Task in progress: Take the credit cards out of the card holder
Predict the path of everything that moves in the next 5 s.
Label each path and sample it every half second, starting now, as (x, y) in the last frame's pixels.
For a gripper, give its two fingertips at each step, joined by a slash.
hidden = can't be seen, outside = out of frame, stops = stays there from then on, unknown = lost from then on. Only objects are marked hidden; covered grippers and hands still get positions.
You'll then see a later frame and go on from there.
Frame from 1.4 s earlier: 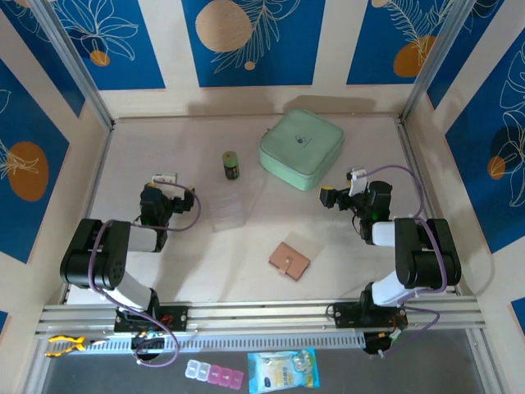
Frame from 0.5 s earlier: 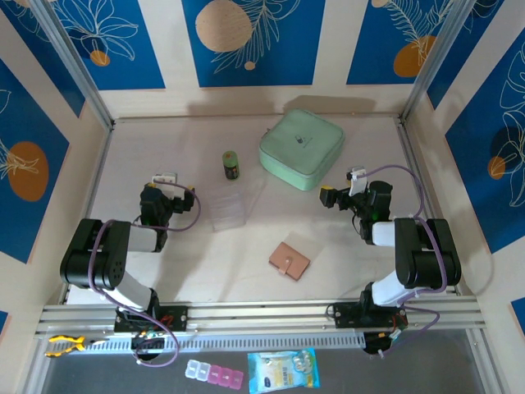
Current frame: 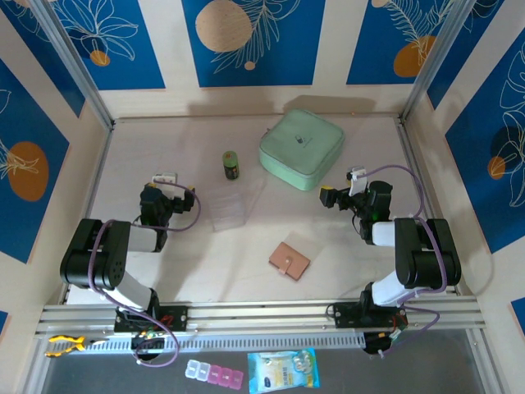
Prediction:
clear plastic tray: (227, 209) (227, 209) (227, 209) (227, 209) (227, 209) (232, 207) (243, 202) (256, 200) (262, 201) stops
robot's left gripper: (159, 184)/(187, 187) (153, 181)/(182, 183) (143, 176)/(173, 172) (164, 196)/(187, 186) (197, 209)/(210, 204) (206, 208)/(211, 207) (216, 203)/(217, 203) (245, 194)/(245, 194) (245, 197)/(248, 197) (242, 192)/(250, 191) (227, 196)/(236, 195)
robot's right gripper: (324, 186)/(347, 180) (321, 184)/(345, 177) (307, 186)/(331, 181) (294, 209)/(316, 210) (290, 216)/(312, 218) (292, 218)/(314, 220) (293, 218)/(315, 220) (295, 222)/(318, 223) (298, 225)/(321, 227) (288, 238)/(309, 241) (277, 247)/(301, 249)

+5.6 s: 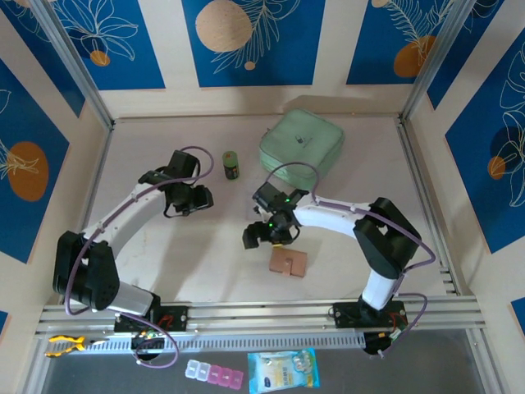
pink leather card holder: (288, 262) (288, 262) (288, 260) (287, 257) (280, 253) (274, 249) (260, 252) (256, 254) stops
robot's left gripper: (198, 207)/(208, 204) (197, 210)/(207, 208) (198, 210)/(208, 207) (197, 209)/(208, 206) (197, 215)/(208, 212) (196, 222)/(207, 218) (194, 234)/(205, 229) (218, 247)/(226, 243) (245, 252)/(246, 251) stops
robot's right gripper: (251, 246)/(274, 243) (244, 276)/(267, 268) (261, 292)/(289, 286) (270, 261)/(299, 263) (265, 248)/(293, 252) (262, 242)/(289, 247) (246, 251)/(270, 248) (247, 252)/(272, 248) (261, 252)/(276, 252) (257, 251)/(269, 251) (255, 254)/(266, 254)

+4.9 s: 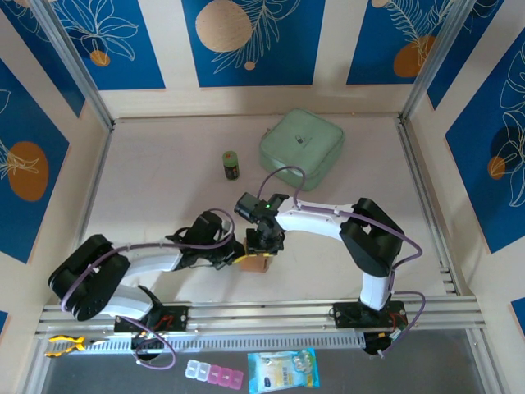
pink leather card holder: (255, 254) (255, 254) (257, 255) (257, 255) (257, 255) (256, 255) (259, 254) (264, 250) (255, 244) (238, 243) (236, 245)
robot's left gripper: (246, 255)/(246, 255) (245, 256)/(245, 256) (248, 256)/(248, 256) (248, 256)/(248, 256) (246, 255)/(246, 255) (245, 253)/(246, 252) (247, 248)/(248, 247) (249, 242)/(251, 241) (242, 237)/(245, 235) (217, 241)/(223, 238) (214, 244)/(220, 240)
robot's right gripper: (255, 253)/(266, 253) (255, 255)/(267, 254) (259, 256)/(267, 255) (261, 256)/(264, 256) (270, 256)/(277, 256) (271, 257)/(277, 257) (274, 256)/(276, 256) (281, 246)/(284, 247) (268, 238)/(270, 238) (250, 235)/(252, 235) (252, 236)/(254, 235)

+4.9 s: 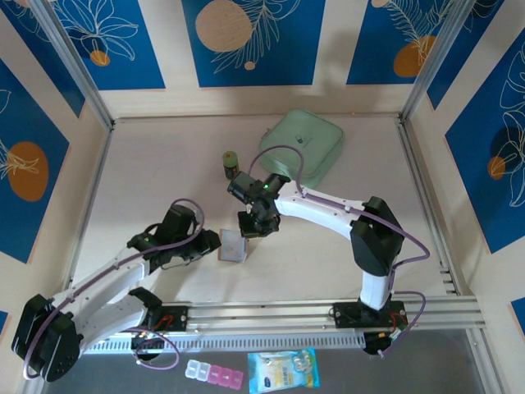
pink leather card holder: (235, 245) (242, 245) (249, 247) (254, 247) stops
robot's left gripper: (212, 246)/(219, 243) (216, 241)/(222, 238) (229, 246)/(229, 245) (235, 250)/(235, 250) (236, 251)/(236, 251) (235, 252)/(235, 252) (234, 253)/(234, 253) (232, 247)/(232, 247) (231, 249)/(231, 249) (226, 255)/(226, 255) (225, 255)/(225, 255)
robot's right gripper: (252, 236)/(254, 236) (251, 234)/(253, 233) (266, 236)/(268, 236) (283, 239)/(285, 239) (284, 241)/(287, 240) (283, 247)/(289, 245) (283, 250)/(295, 247) (275, 238)/(289, 235) (255, 238)/(271, 234) (260, 248)/(285, 243) (263, 253)/(289, 249)

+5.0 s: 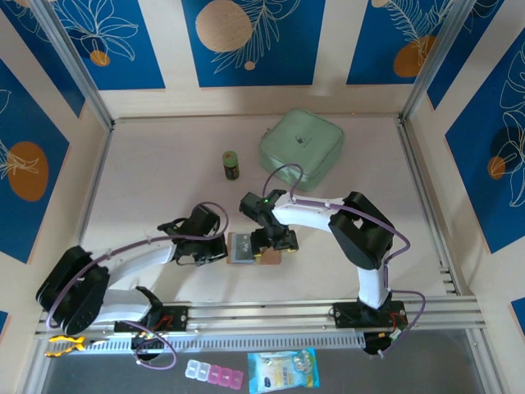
robot's left gripper: (225, 255)/(225, 255) (222, 244)/(222, 244) (228, 248)/(228, 248) (233, 242)/(233, 242) (239, 240)/(239, 240) (243, 237)/(243, 237) (242, 242)/(242, 242) (238, 248)/(238, 248) (239, 247)/(239, 247) (238, 248)/(238, 248) (234, 251)/(234, 251)
robot's right gripper: (263, 253)/(289, 249) (265, 254)/(290, 250) (264, 254)/(290, 249) (271, 251)/(293, 249) (255, 240)/(269, 241) (252, 244)/(260, 245) (250, 245)/(256, 246) (251, 248)/(256, 249) (251, 245)/(255, 246) (252, 246)/(256, 247) (256, 248)/(260, 249)

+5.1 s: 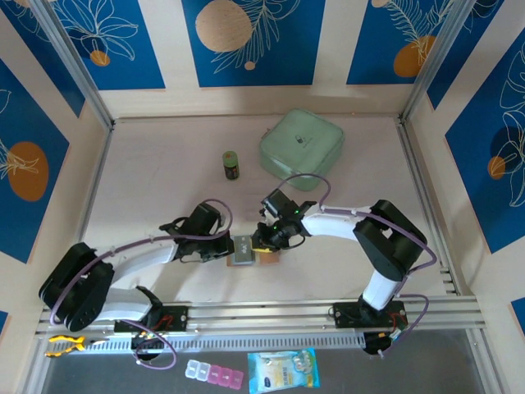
robot's left gripper: (233, 251)/(233, 251) (233, 252)/(233, 252) (232, 253)/(232, 253) (231, 253)/(231, 253) (238, 249)/(238, 249) (237, 253)/(237, 253) (236, 252)/(236, 252) (237, 250)/(237, 250) (244, 247)/(244, 247) (242, 249)/(242, 249) (242, 244)/(242, 244)

